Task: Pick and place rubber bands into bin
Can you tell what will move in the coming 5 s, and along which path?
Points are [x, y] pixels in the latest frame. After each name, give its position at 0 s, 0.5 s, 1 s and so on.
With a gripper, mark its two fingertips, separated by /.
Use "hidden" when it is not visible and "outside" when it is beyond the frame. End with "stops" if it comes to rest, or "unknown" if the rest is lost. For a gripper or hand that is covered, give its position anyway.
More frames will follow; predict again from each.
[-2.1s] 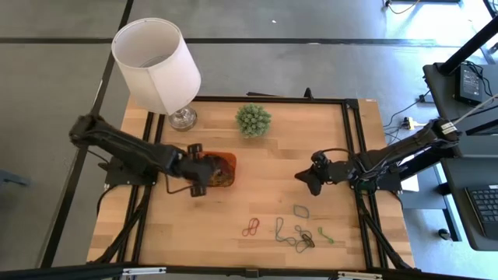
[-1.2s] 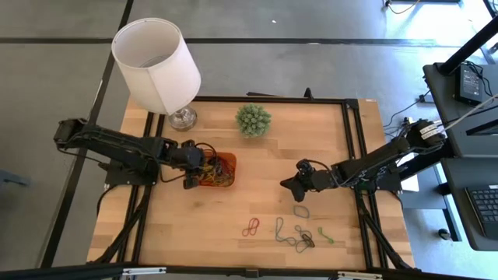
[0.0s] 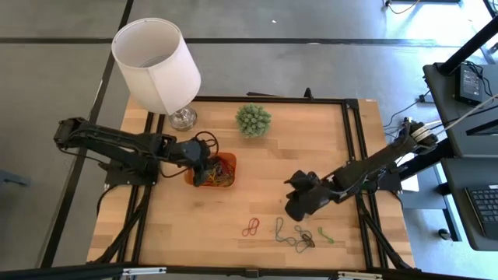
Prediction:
long green rubber band: [284, 233] [284, 233] [284, 233] [284, 233] hidden hidden [261, 164] [263, 163] [264, 166] [247, 168] [226, 171]
robot's left gripper: [214, 164]/[215, 167] [204, 165]/[204, 165] [199, 168]/[199, 168] [197, 173]/[197, 173] [200, 170]/[200, 174] [221, 160]/[221, 168] [253, 150]/[254, 162] [269, 148]/[271, 159] [268, 157]/[269, 157] [247, 155]/[247, 155] [212, 159]/[212, 159]
robot's right gripper: [287, 198]/[287, 198] [283, 222]/[283, 222] [282, 221]/[285, 219] [283, 220]/[284, 220] [279, 204]/[279, 204] [280, 171]/[280, 171] [269, 152]/[269, 152] [264, 151]/[264, 151] [264, 152]/[264, 150] [271, 153]/[273, 147] [271, 164]/[274, 158]

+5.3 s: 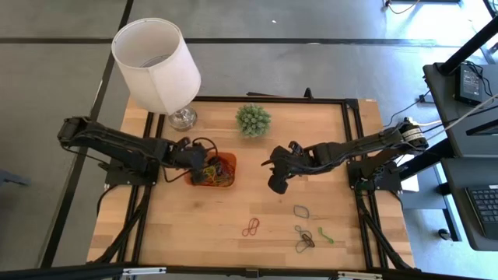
robot's left gripper: [204, 161]/[204, 162] [201, 161]/[203, 166] [211, 155]/[212, 159] [212, 162]/[212, 162] [207, 172]/[207, 172] [198, 175]/[198, 175] [196, 175]/[196, 175] [196, 175]/[196, 175] [197, 172]/[197, 172] stops
robot's right gripper: [270, 170]/[273, 164] [269, 170]/[272, 165] [271, 173]/[274, 168] [286, 191]/[288, 189] [301, 215]/[301, 215] [314, 239]/[315, 239] [311, 239]/[314, 237] [310, 241]/[310, 241] [308, 236]/[308, 236] [301, 221]/[301, 221] [274, 192]/[274, 192]

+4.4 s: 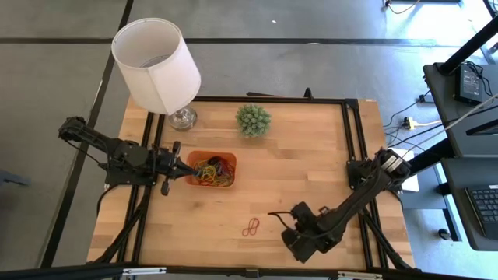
robot's left gripper: [197, 172]/[197, 172] [197, 170]/[197, 170] [195, 170]/[195, 170] [195, 172]/[195, 172] [196, 170]/[196, 170] [203, 177]/[203, 177] [229, 191]/[229, 191] [242, 203]/[242, 206] [253, 217]/[251, 225] [254, 222]/[253, 225] [256, 216]/[256, 216]
robot's right gripper: [301, 226]/[301, 226] [285, 198]/[285, 198] [227, 163]/[227, 163] [218, 167]/[218, 167] [221, 174]/[223, 171] [230, 172]/[232, 168] [274, 186]/[274, 186] [298, 194]/[298, 193] [301, 197]/[301, 196] stops

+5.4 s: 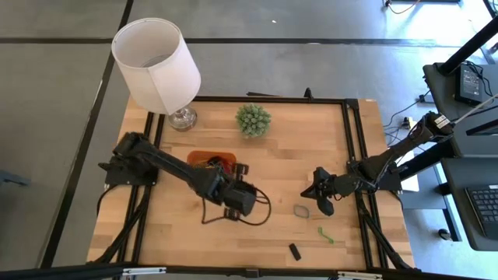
bright green rubber band: [325, 236] [325, 236] [325, 236] [325, 236] [325, 236] hidden hidden hidden hidden hidden [225, 153]
robot's left gripper: [249, 191]/[249, 191] [217, 164]/[217, 164] [205, 164]/[205, 164] [207, 162]/[207, 166] [214, 156]/[214, 161] [223, 170]/[223, 170] [224, 170]/[224, 170] [221, 173]/[221, 173] [207, 168]/[207, 168] [199, 167]/[199, 167] [197, 165]/[197, 165]
robot's right gripper: [301, 196]/[301, 196] [298, 189]/[298, 188] [292, 178]/[292, 177] [288, 178]/[288, 178] [288, 179]/[288, 179] [299, 190]/[299, 190] [325, 215]/[327, 213] [325, 237]/[328, 232] [328, 238]/[329, 238] [294, 217]/[294, 217] [239, 164]/[239, 164]

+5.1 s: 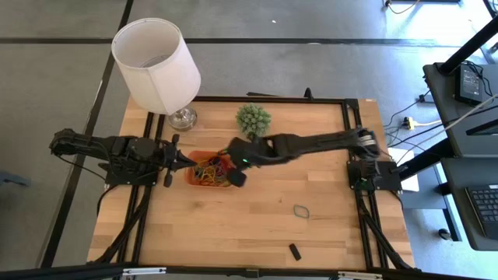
bright green rubber band: [225, 153] hidden hidden hidden [218, 174] stops
robot's right gripper: [232, 161]/[232, 161] [219, 171]/[219, 171] [220, 176]/[222, 172] [223, 172]/[227, 164] [247, 187]/[249, 182] [274, 200]/[277, 196] [279, 205]/[282, 201] [303, 213]/[307, 209] [309, 211]/[311, 209] [306, 211]/[306, 210] [294, 199]/[294, 199]

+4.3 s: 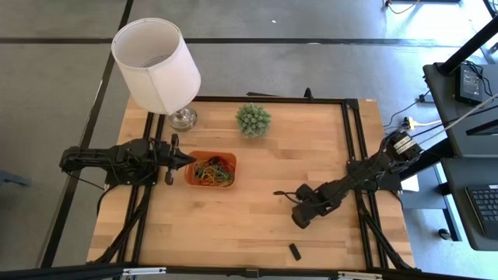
robot's right gripper: [308, 211]/[308, 211] [300, 203]/[300, 203] [268, 185]/[268, 185] [229, 165]/[229, 165] [222, 161]/[222, 161] [221, 165]/[222, 163] [226, 163]/[228, 158] [248, 186]/[248, 185] [294, 226]/[294, 224] [305, 252]/[303, 244] [297, 257]/[291, 243]

